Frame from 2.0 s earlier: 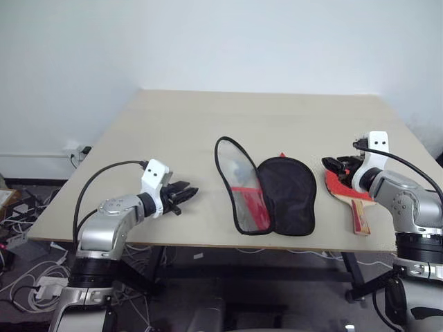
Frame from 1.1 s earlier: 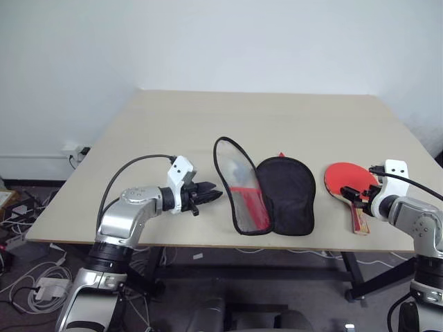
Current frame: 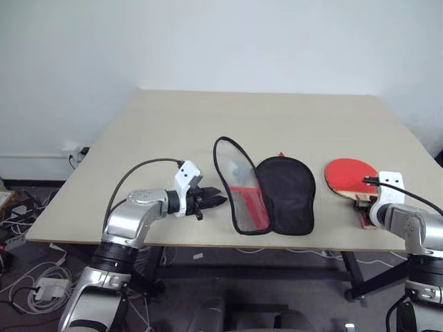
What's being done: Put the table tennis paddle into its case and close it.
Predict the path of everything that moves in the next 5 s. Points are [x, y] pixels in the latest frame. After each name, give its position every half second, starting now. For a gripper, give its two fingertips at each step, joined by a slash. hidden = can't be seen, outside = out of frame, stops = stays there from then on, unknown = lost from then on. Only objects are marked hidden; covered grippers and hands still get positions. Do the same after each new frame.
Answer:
red table tennis paddle: [354, 186] [293, 170] [287, 184] [286, 185] [291, 182] [289, 182] [289, 183] [289, 183] [291, 183] [292, 183] [295, 183]
red and black paddle case: [266, 192] [266, 192] [266, 192] [266, 192] [285, 184] [288, 186] [290, 189] [290, 190] [291, 190] [293, 191] [295, 191]
left gripper: [221, 191]/[227, 199] [219, 189]/[225, 198] [220, 187]/[226, 196] [221, 187]/[227, 196] [266, 181]/[270, 191] [275, 186]/[275, 192] [281, 198]/[274, 201] [298, 201]/[286, 206] [294, 203]/[280, 212] [291, 201]/[278, 210] [297, 201]/[284, 211]
right gripper: [354, 202]/[357, 207] [296, 186]/[300, 192] [289, 200]/[292, 205] [274, 199]/[282, 211] [316, 124]/[328, 138] [318, 132]/[327, 146] [326, 140]/[334, 152] [326, 145]/[334, 158] [332, 151]/[338, 164] [327, 151]/[335, 164] [322, 168]/[329, 180]

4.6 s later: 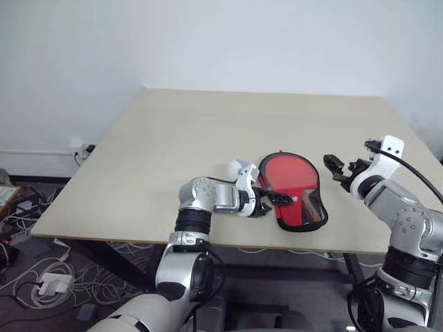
red table tennis paddle: [293, 183] [295, 183] [296, 183] [298, 186] [300, 194] [313, 221] [314, 224] stops
red and black paddle case: [293, 191] [295, 191] [296, 191] [299, 194] [302, 202] [317, 231] [318, 236] stops
blue and white plush zipper charm: [239, 172] [241, 172] [242, 172] [242, 172] [241, 173] [271, 179] [268, 181] [267, 180] [267, 180] [263, 179] [258, 178]
left gripper: [293, 201]/[280, 210] [298, 201]/[285, 211] [302, 202]/[290, 213] [298, 215]/[292, 219] [300, 230]/[296, 233] [318, 266]/[311, 268] [314, 264]/[308, 265] [282, 229]/[278, 232] [278, 187]/[275, 192] [271, 181]/[274, 190] [264, 174]/[273, 189]
right gripper: [324, 156]/[332, 169] [322, 171]/[329, 183] [319, 185]/[325, 198] [323, 184]/[330, 196] [325, 182]/[332, 194] [323, 182]/[330, 194] [321, 182]/[329, 193] [310, 184]/[319, 193] [294, 200]/[308, 195] [295, 200]/[305, 197] [295, 200]/[302, 199]

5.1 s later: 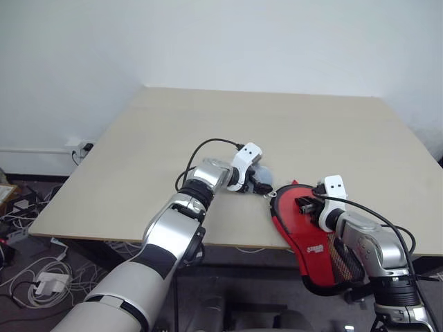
blue and white plush zipper charm: [259, 178] [265, 173] [274, 169] [283, 165] [291, 164] [297, 174] [300, 180] [301, 183] [300, 184] [296, 184] [292, 173]
left gripper: [265, 176]/[273, 189] [271, 172]/[275, 181] [278, 168]/[281, 173] [286, 163]/[289, 168] [296, 162]/[300, 168] [306, 169]/[311, 176] [291, 180]/[295, 195] [286, 195]/[292, 215] [300, 209]/[307, 224] [304, 216]/[309, 224] [303, 213]/[307, 218]
right gripper: [295, 200]/[302, 199] [294, 202]/[301, 201] [293, 204]/[299, 203] [294, 205]/[300, 203] [296, 206]/[302, 205] [299, 206]/[305, 205] [313, 191]/[327, 189] [314, 178]/[334, 176] [299, 179]/[315, 179] [296, 184]/[303, 184] [290, 174]/[296, 172]

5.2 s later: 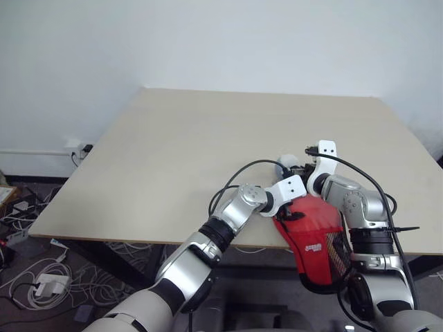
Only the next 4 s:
red table tennis paddle: [311, 223] [311, 223] [313, 225] [313, 226] [315, 227] [320, 230] [323, 232] [322, 232] [318, 231]
red and black paddle case: [315, 236] [314, 236] [316, 237] [316, 238] [318, 240] [322, 242] [325, 243] [324, 243] [320, 242]
blue and white plush zipper charm: [289, 169] [306, 168] [341, 177] [368, 207] [377, 243] [399, 274] [404, 313] [395, 299] [381, 297]
left gripper: [302, 212]/[305, 215] [300, 213]/[303, 216] [300, 215]/[303, 218] [299, 216]/[302, 220] [298, 217]/[302, 221] [298, 218]/[302, 221] [300, 219]/[304, 222] [298, 218]/[302, 221] [265, 202]/[271, 217]
right gripper: [287, 169]/[293, 167] [305, 168]/[309, 165] [341, 176]/[345, 174] [369, 207]/[374, 203] [377, 245]/[384, 238] [401, 277]/[408, 270] [411, 324]/[419, 313] [408, 310]/[416, 290] [376, 229]/[387, 217]

